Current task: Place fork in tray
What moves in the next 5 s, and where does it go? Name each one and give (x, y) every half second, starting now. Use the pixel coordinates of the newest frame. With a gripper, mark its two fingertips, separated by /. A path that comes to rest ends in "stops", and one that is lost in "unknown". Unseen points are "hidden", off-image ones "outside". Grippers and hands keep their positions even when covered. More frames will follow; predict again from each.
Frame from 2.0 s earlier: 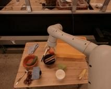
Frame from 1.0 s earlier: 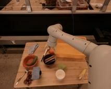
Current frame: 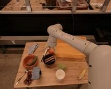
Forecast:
green cucumber: (33, 62) (33, 62) (33, 62) (33, 62) (33, 62) (33, 61) (33, 61) (33, 61) (33, 61) (33, 59) (33, 59)
robot's right gripper: (54, 52)/(44, 50) (50, 53)/(40, 52) (39, 57)/(28, 57) (32, 63)/(21, 64) (32, 63)/(21, 65) (29, 68)/(17, 70) (28, 69)/(17, 71) (30, 69)/(19, 71) (30, 69)/(19, 72) stops

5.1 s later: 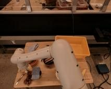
metal fork: (22, 77) (22, 77) (22, 77) (22, 77) (21, 78) (21, 77) (21, 77) (21, 77) (21, 77) (22, 75) (25, 76)
orange-red bowl: (31, 60) (31, 60) (31, 60) (31, 60) (31, 60) (31, 60) (31, 59) (31, 59) (30, 58) (30, 57) (30, 57)
green cucumber: (33, 59) (33, 59) (33, 59) (33, 59) (33, 59) (33, 59) (33, 58) (33, 58) (33, 57) (33, 56) (33, 56)
robot's right gripper: (30, 70)/(20, 72) (30, 70)/(20, 72) (30, 69)/(19, 72) (28, 70)/(22, 71) (28, 70)/(22, 72) (29, 70)/(21, 72) (30, 69)/(20, 72) (30, 67)/(20, 70) (29, 66)/(19, 70) (26, 67)/(23, 68) (25, 68)/(24, 68)

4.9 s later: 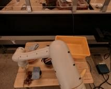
metal fork: (25, 76) (25, 77) (23, 76) (21, 75) (24, 73) (27, 69) (30, 64) (34, 58) (37, 56) (38, 57) (39, 57)
robot's right gripper: (25, 68)/(24, 68) (26, 68)/(25, 69) (26, 67)/(25, 68) (24, 66)/(24, 66) (28, 64)/(27, 64) (30, 61)/(30, 61) (32, 58)/(32, 58) (34, 52)/(33, 52) (36, 50)/(35, 50) (37, 50)/(35, 50) (40, 51)/(32, 50)

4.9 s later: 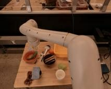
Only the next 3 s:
robot's right gripper: (40, 51)/(33, 50) (43, 50)/(32, 49) (44, 49)/(33, 48) (42, 50)/(35, 49) (42, 50)/(37, 48) (42, 52)/(37, 51) (42, 54)/(37, 53)

